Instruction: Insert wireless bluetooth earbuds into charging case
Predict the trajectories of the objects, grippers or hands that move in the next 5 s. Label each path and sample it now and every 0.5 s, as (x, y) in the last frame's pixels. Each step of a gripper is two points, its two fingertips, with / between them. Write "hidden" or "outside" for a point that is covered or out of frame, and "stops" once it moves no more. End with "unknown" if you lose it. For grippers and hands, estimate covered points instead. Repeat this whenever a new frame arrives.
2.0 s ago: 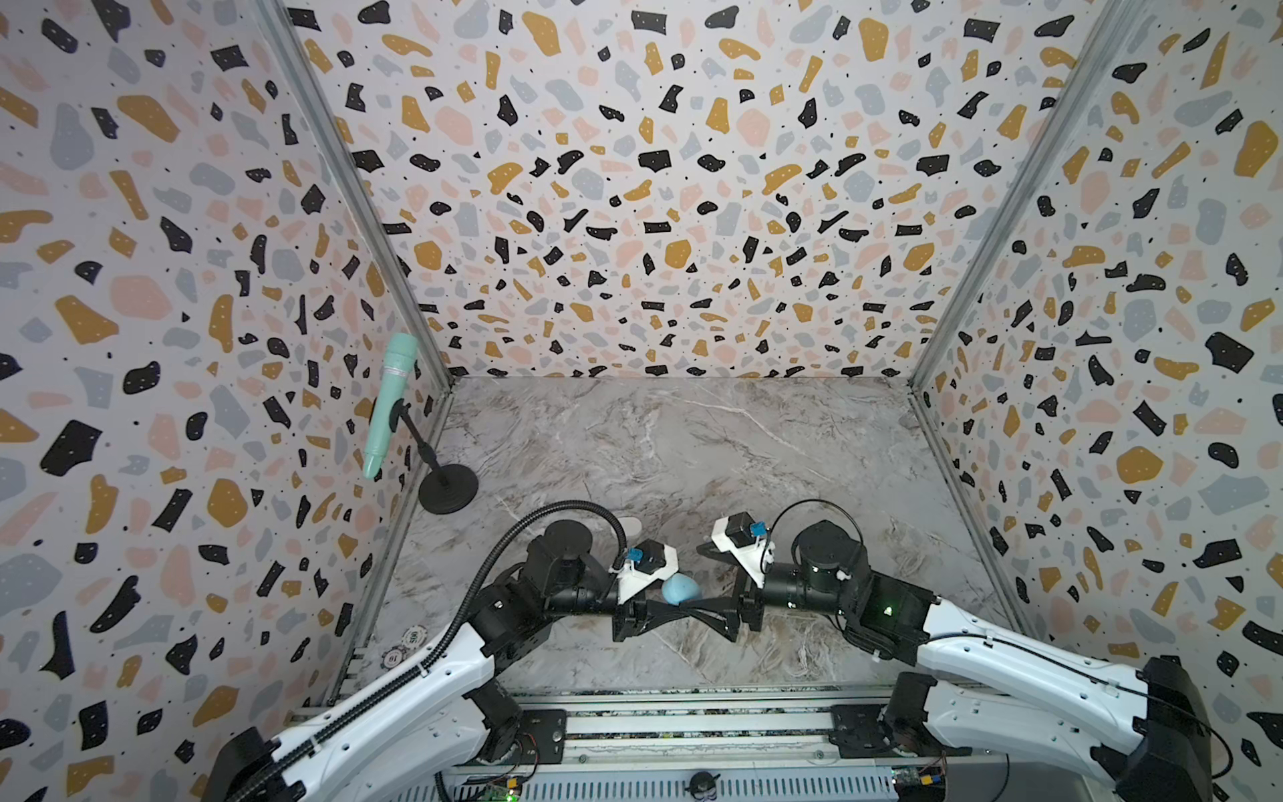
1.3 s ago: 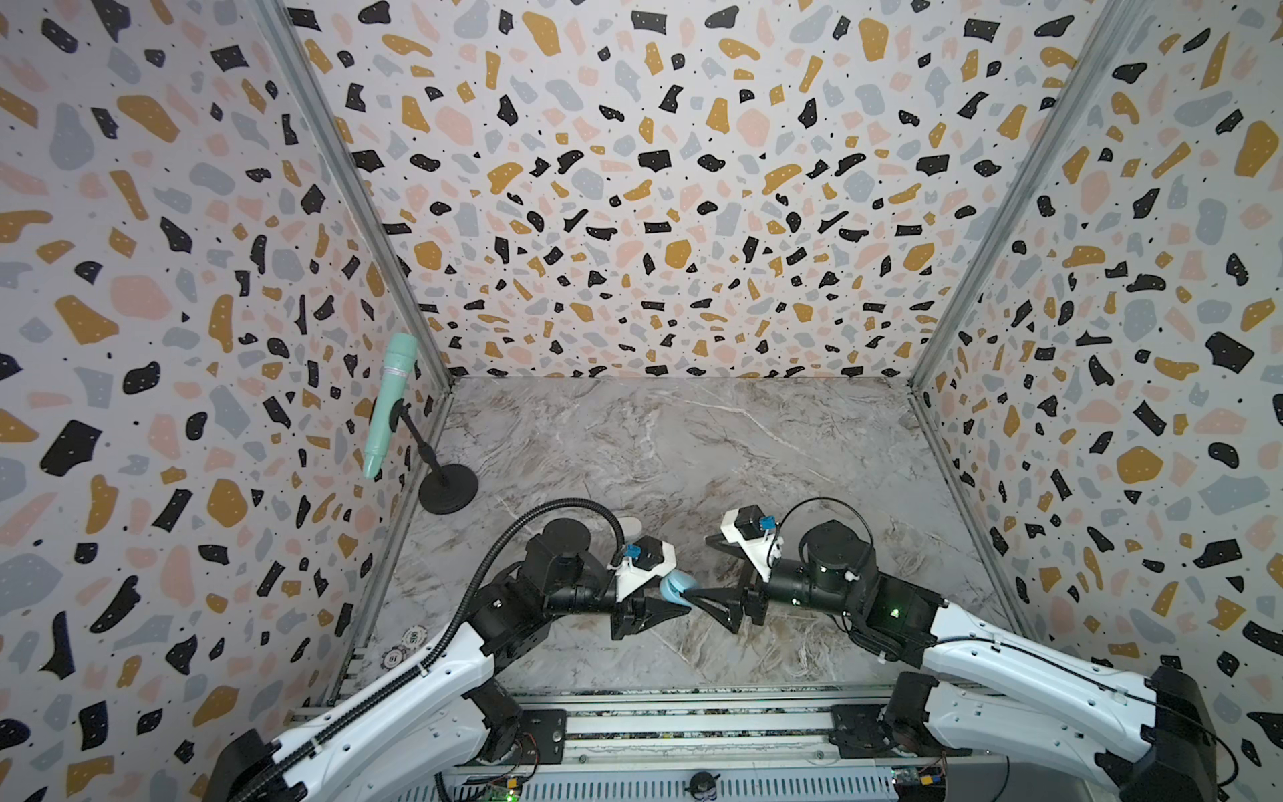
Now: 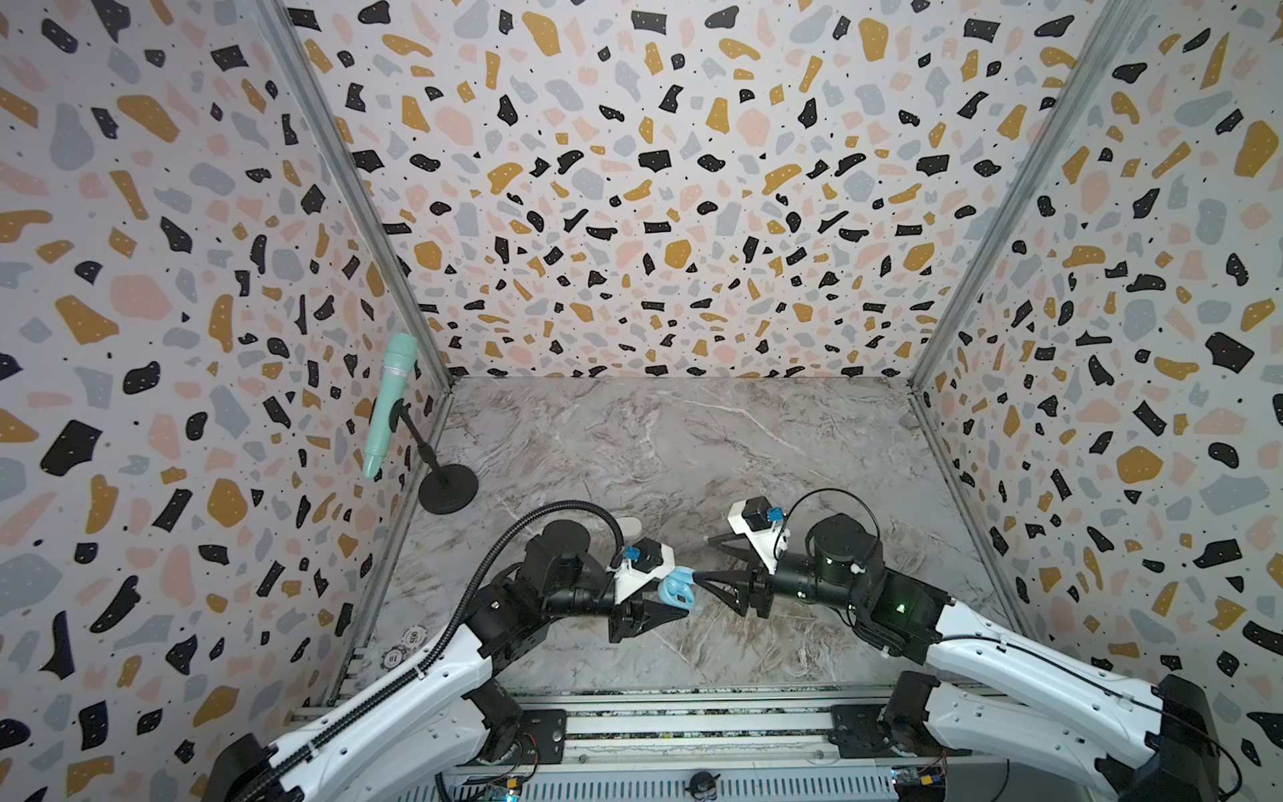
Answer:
light blue charging case: (678, 587) (678, 587) (680, 587) (681, 587) (687, 571) (696, 543) (698, 535) (690, 542) (681, 567) stops
robot's left gripper: (683, 588)/(687, 614) (683, 588)/(687, 615) (683, 588)/(687, 615) (685, 592)/(688, 619) (675, 557)/(691, 616) (635, 525)/(669, 583) (521, 489)/(584, 489) (493, 494)/(557, 481) stops
robot's right gripper: (695, 574)/(710, 542) (692, 576)/(698, 558) (691, 581)/(695, 567) (690, 578)/(692, 572) (692, 573)/(693, 568) (708, 527)/(712, 523) (715, 528)/(718, 525) (695, 531)/(697, 526) (684, 552)/(685, 547) stops

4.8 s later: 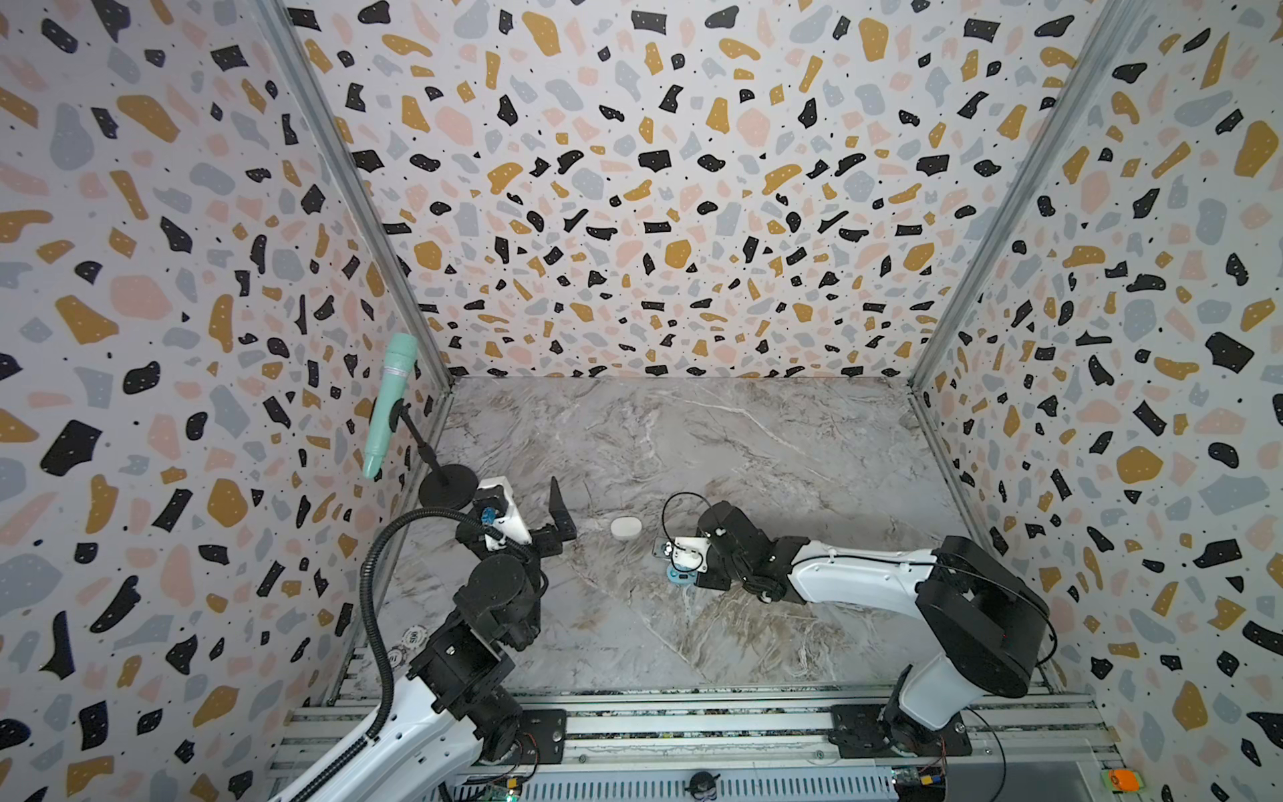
robot's left gripper: (489, 492)/(555, 480) (489, 492)/(554, 480) (488, 492)/(554, 480) (488, 492)/(553, 480) (488, 492)/(554, 480) (492, 492)/(557, 482) (532, 476)/(595, 476) (546, 482)/(606, 487) (551, 484)/(611, 491) stops
robot's right gripper: (686, 554)/(687, 549) (685, 556)/(686, 551) (685, 559)/(686, 554) (683, 563)/(684, 556) (681, 568)/(685, 547) (695, 498)/(733, 459) (760, 496)/(806, 498) (795, 525)/(829, 539) (799, 540)/(828, 555) (806, 546)/(828, 557) (808, 550)/(825, 558)

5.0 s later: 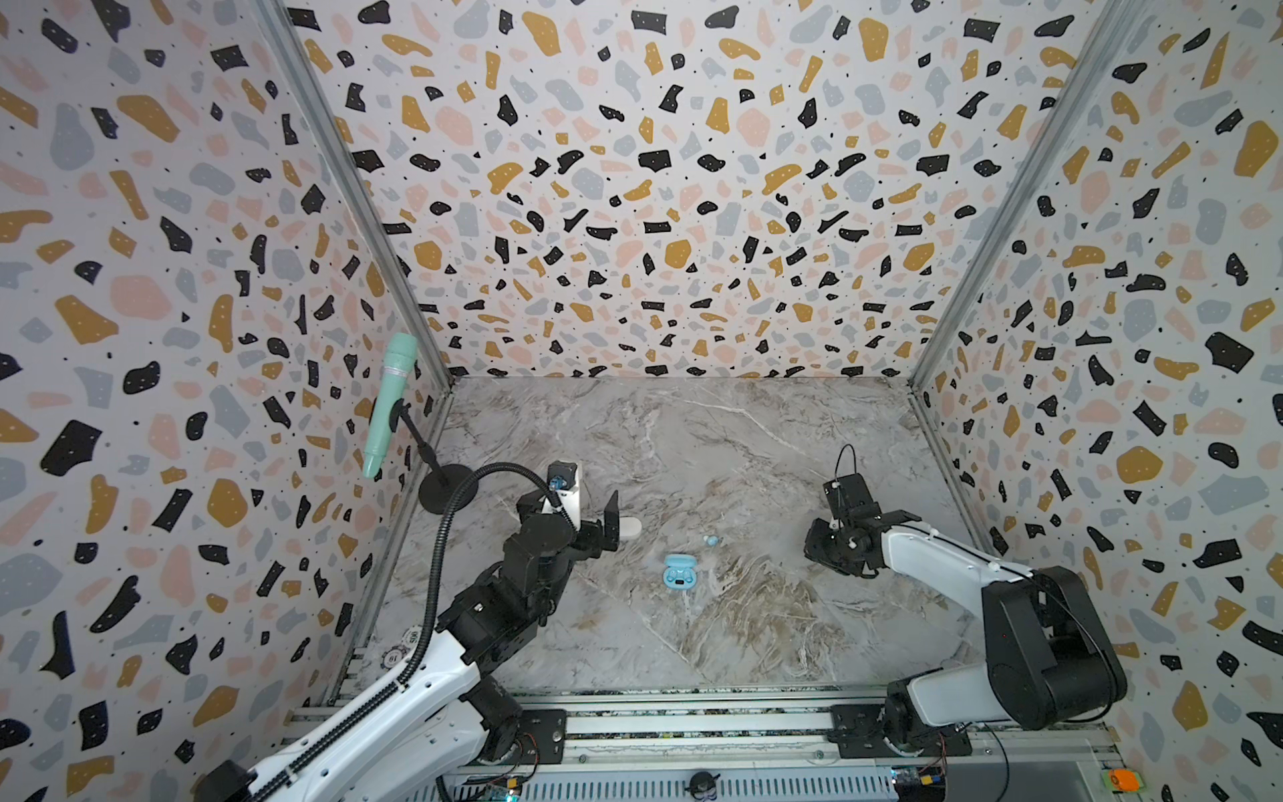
robot's right gripper: (808, 550)/(825, 558) (811, 552)/(825, 558) (815, 553)/(824, 557) (785, 558)/(793, 560) (737, 589)/(744, 589) stops

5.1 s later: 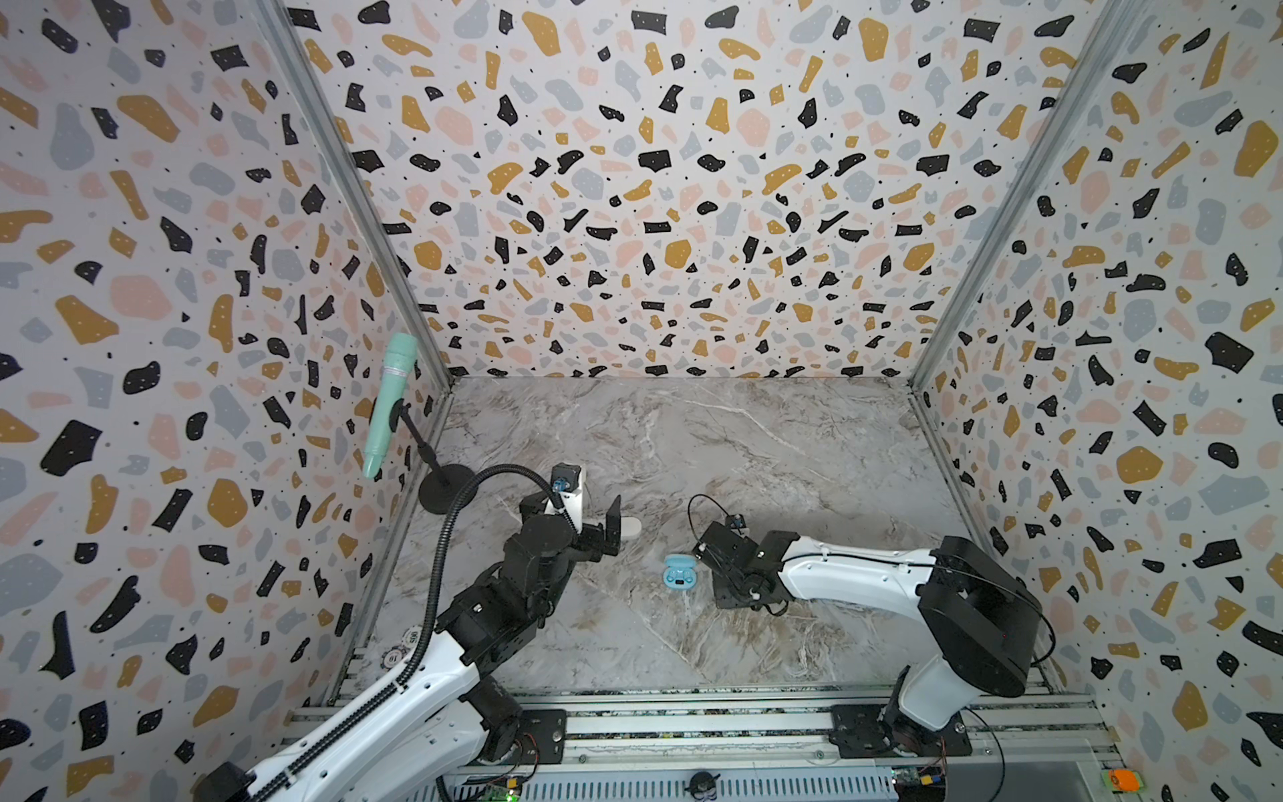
robot's right gripper: (730, 591)/(743, 590) (733, 590)/(744, 589) (736, 587)/(747, 586) (739, 582)/(750, 581) (737, 583)/(748, 582) (738, 584)/(748, 583) (736, 577)/(744, 576) (695, 563)/(702, 560) (678, 567)/(684, 564) stops

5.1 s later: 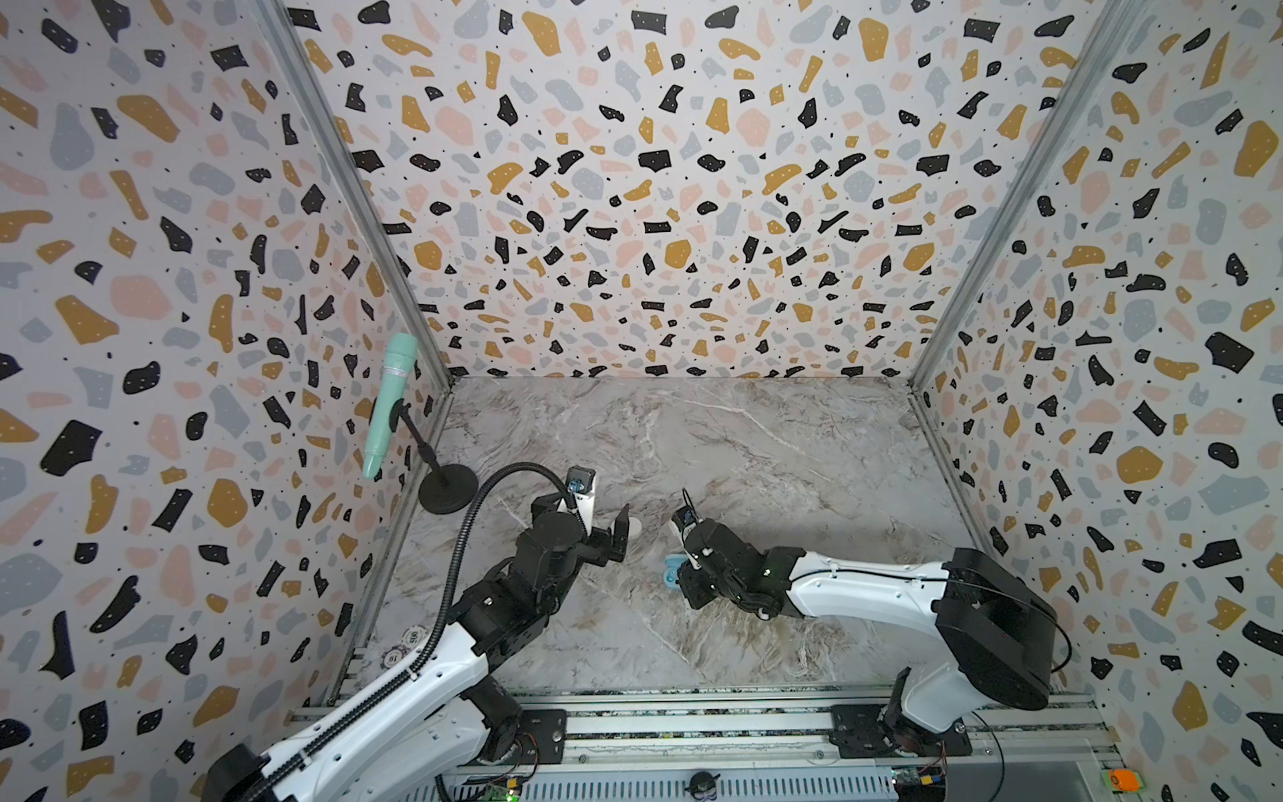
robot's left gripper: (569, 492)/(626, 507) (570, 492)/(626, 508) (571, 493)/(627, 509) (571, 493)/(627, 509) (572, 493)/(628, 509) (574, 494)/(629, 511) (575, 494)/(630, 511) (577, 495)/(632, 513) (589, 502)/(642, 525) stops
robot's right gripper: (681, 572)/(687, 568) (682, 569)/(688, 565) (681, 571)/(687, 567) (680, 572)/(687, 568) (680, 571)/(686, 568) (681, 574)/(687, 569) (679, 574)/(690, 567) (674, 565)/(697, 551) (673, 550)/(717, 530) (692, 525)/(735, 518) (706, 524)/(737, 529)

